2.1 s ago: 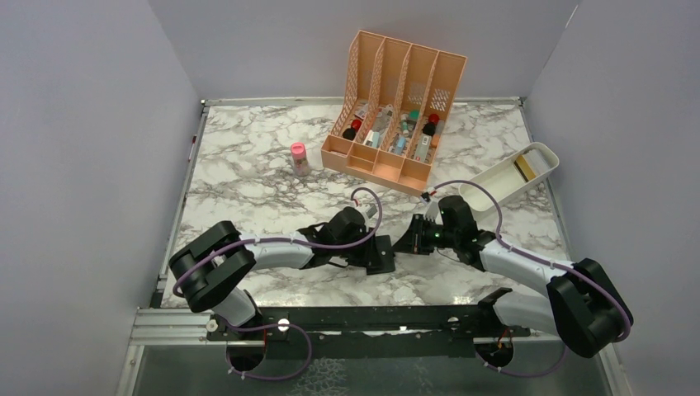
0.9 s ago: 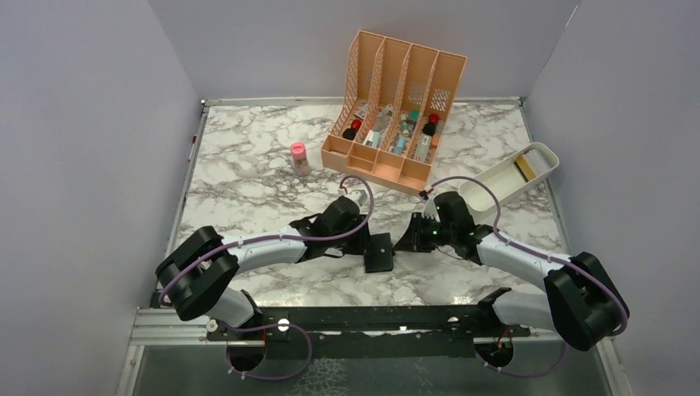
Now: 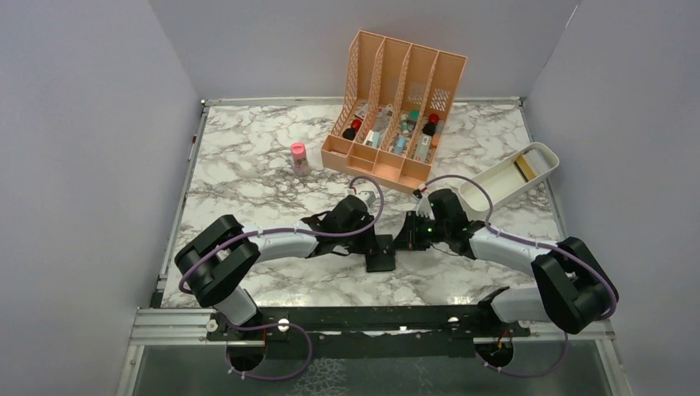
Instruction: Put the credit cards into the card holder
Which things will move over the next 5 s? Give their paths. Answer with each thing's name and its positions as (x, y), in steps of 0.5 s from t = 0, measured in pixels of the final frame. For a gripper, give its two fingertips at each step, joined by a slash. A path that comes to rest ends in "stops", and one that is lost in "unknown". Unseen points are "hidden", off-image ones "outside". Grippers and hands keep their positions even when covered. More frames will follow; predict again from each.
robot's left gripper: (375, 248)/(379, 249) (375, 249)/(379, 249) (375, 249)/(378, 249) (375, 249)/(378, 249) (366, 244)/(369, 243) (362, 245)/(365, 245) (367, 243)/(370, 243) stops
robot's right gripper: (390, 247)/(391, 247) (386, 248)/(387, 248) (384, 250)/(385, 250) (383, 249)/(385, 249) (382, 250)/(383, 249) (381, 250)/(382, 249) (380, 243)/(383, 242) (383, 242)/(386, 241) (382, 246)/(386, 245) (394, 234)/(397, 234) (405, 248)/(408, 248)

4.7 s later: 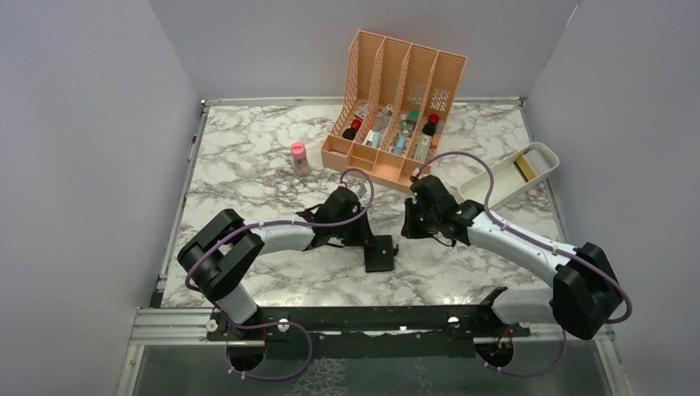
robot's right gripper: (403, 232)/(407, 232) (401, 247)/(403, 247) (393, 247)/(396, 247) (391, 249)/(393, 249) (389, 250)/(391, 250) (386, 252)/(389, 252) stops

